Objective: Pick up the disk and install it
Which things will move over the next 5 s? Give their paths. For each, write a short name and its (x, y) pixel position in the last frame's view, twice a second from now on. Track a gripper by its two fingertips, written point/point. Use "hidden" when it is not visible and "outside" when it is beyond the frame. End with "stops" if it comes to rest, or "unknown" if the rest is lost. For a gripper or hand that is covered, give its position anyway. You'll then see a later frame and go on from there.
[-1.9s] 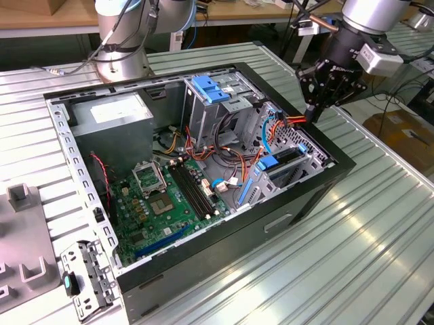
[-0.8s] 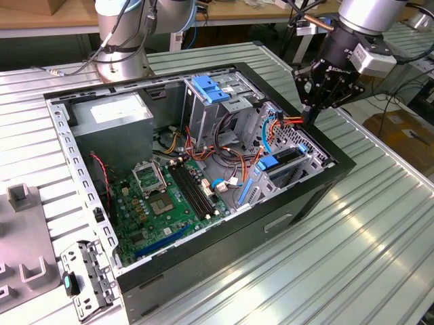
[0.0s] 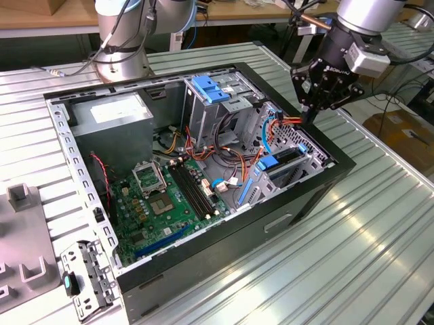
black SATA power connector: (304, 121) (303, 122) (303, 122) (302, 123) (301, 123) (300, 123) (299, 124) (298, 124) (298, 124) (298, 124) (294, 124)
gripper: (305, 118)/(308, 119) (303, 119)/(307, 120) (303, 119)/(307, 120) (301, 120)/(305, 121) (301, 120)/(305, 121) (301, 120)/(304, 121) (300, 120)/(303, 122) (300, 120)/(303, 122) (300, 120)/(303, 122) (300, 120)/(303, 122) (295, 122)/(299, 124)

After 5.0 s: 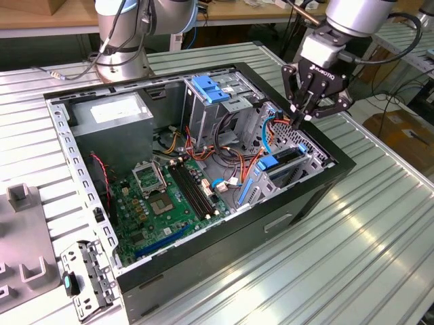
black SATA power connector: (294, 124) (292, 126) (291, 127) (291, 129) (290, 131) (290, 133) (289, 137) (287, 140) stops
gripper: (295, 122)/(299, 124) (294, 123)/(297, 125) (293, 125)/(296, 127) (295, 127)/(298, 129) (293, 128)/(296, 131) (292, 129)/(295, 132) (291, 134)/(294, 136) (290, 137)/(293, 139) (289, 139)/(292, 141) stops

